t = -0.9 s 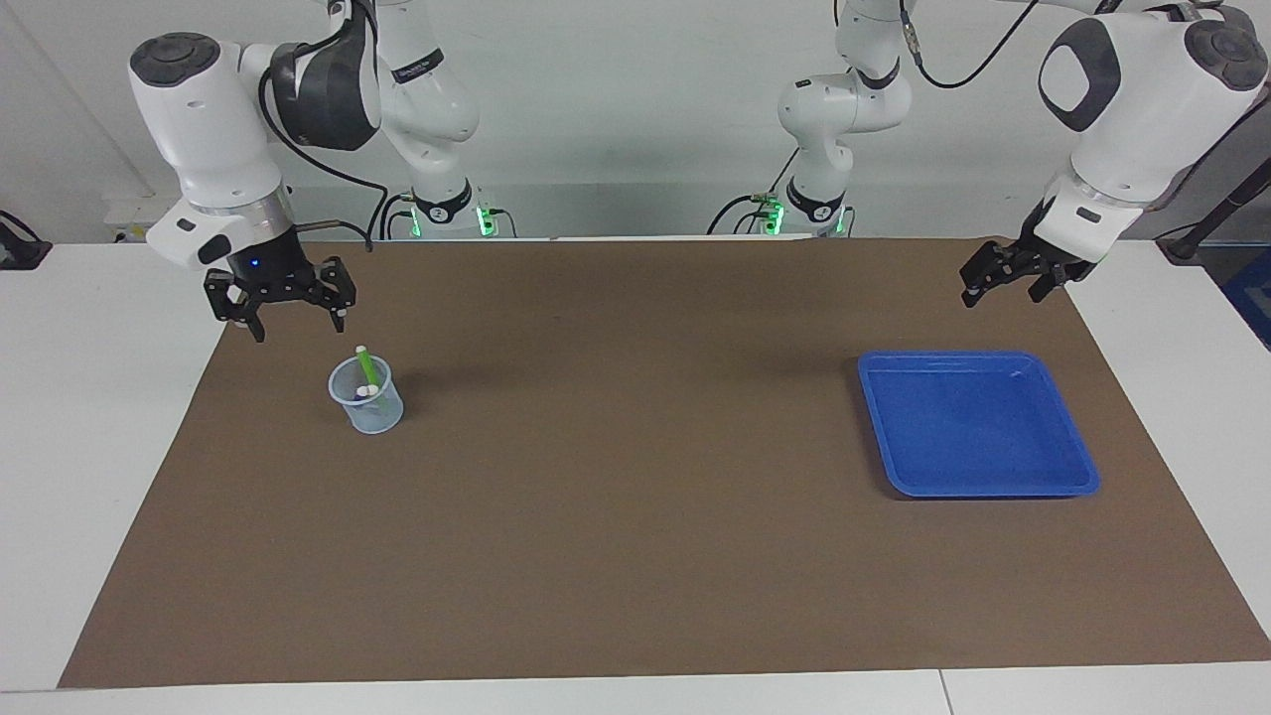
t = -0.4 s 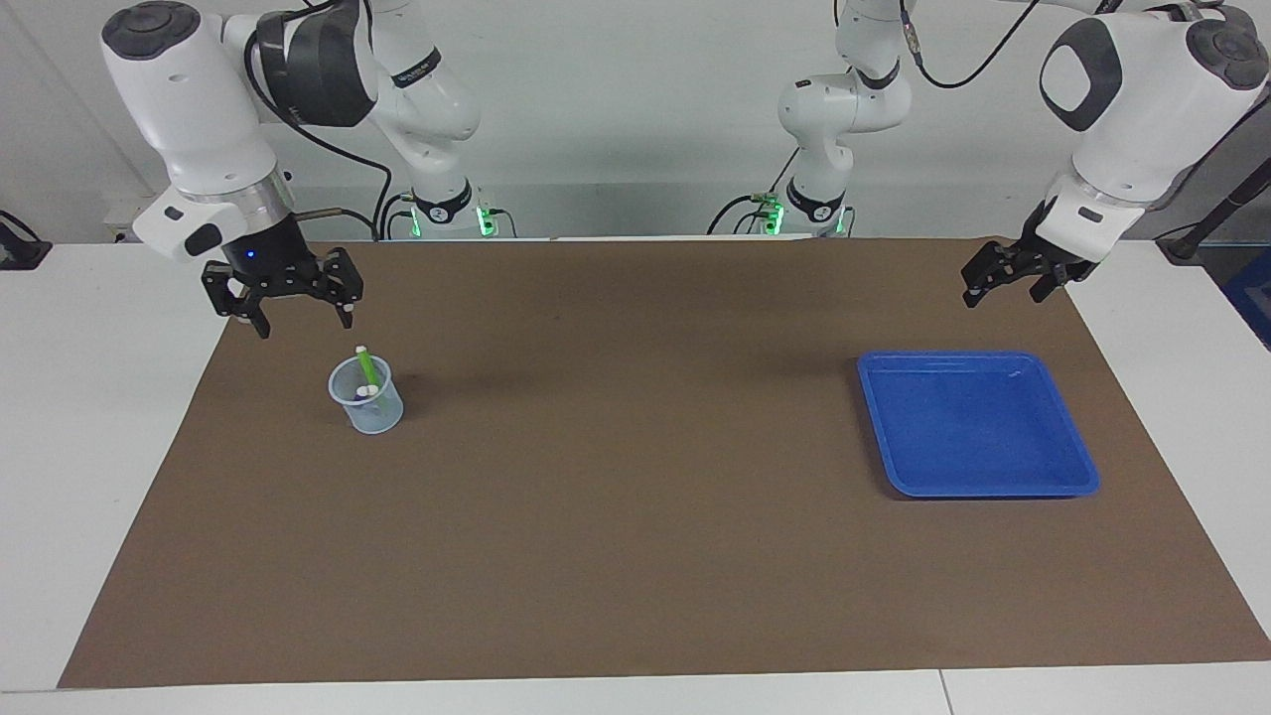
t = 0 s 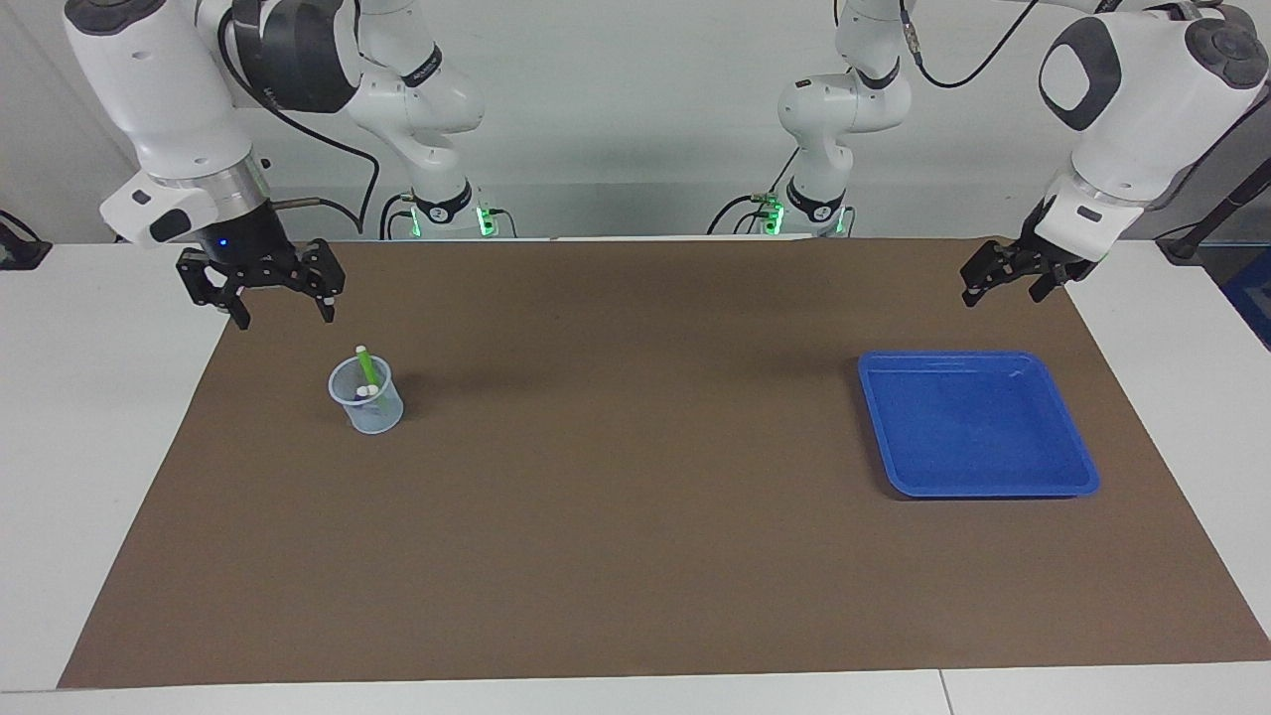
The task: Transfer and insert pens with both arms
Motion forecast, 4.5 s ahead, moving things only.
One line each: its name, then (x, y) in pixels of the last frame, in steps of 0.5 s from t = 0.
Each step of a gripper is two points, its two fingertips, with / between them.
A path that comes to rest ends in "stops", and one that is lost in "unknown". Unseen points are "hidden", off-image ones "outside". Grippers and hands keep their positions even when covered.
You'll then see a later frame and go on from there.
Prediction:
robot's left gripper: (972, 301)/(1034, 295) (972, 301)/(1034, 295) (972, 300)/(1034, 295) (972, 299)/(1034, 294) (972, 299)/(1034, 294) (970, 297)/(1031, 291) (946, 286)/(1011, 284) stops
robot's right gripper: (249, 325)/(327, 318) (240, 322)/(318, 317) (217, 298)/(298, 294) (232, 278)/(309, 273) stops

